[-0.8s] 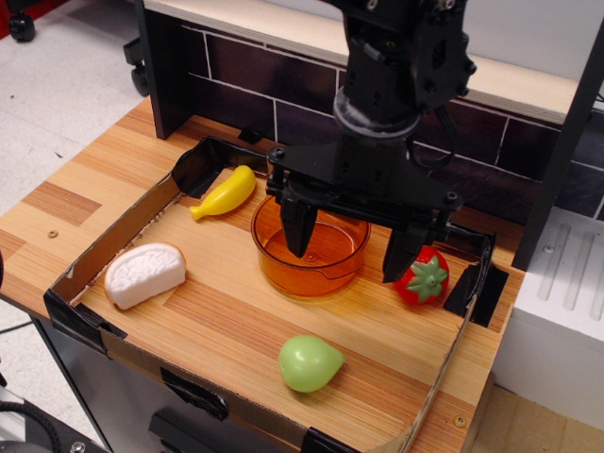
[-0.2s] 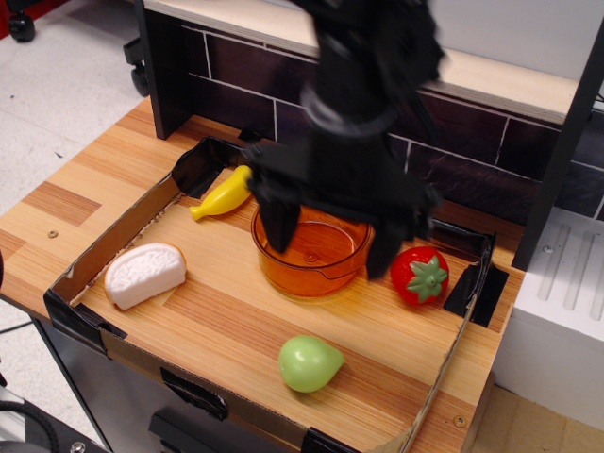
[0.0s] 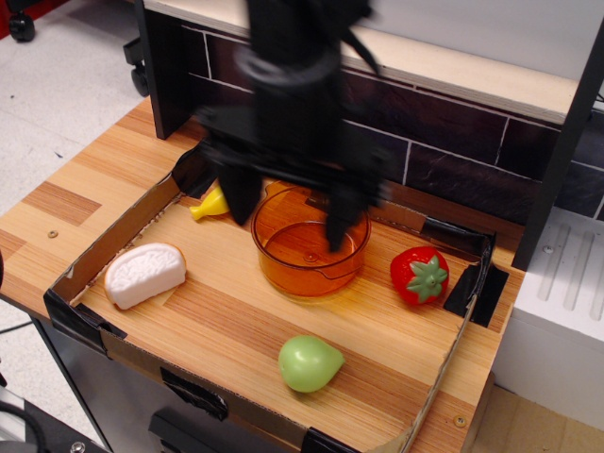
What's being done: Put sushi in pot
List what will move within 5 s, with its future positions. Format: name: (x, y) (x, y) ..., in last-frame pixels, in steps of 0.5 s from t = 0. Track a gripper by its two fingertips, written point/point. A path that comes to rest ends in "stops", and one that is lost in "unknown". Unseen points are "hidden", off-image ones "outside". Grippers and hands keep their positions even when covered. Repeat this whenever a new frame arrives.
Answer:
white and orange toy sushi: (145, 276) (145, 276) (145, 276) (145, 276) (145, 276) (165, 261) (234, 183) (292, 193) (303, 223) (302, 239) (302, 241)
black robot gripper: (241, 224)/(335, 250) (169, 221)/(232, 258) (127, 225)/(169, 269) (128, 240)/(166, 286) (129, 261)/(167, 308) (149, 249)/(181, 280) (217, 176)/(258, 200) (273, 187)/(314, 211) (282, 210)/(328, 240) (271, 193)/(325, 227) (261, 166)/(321, 200)

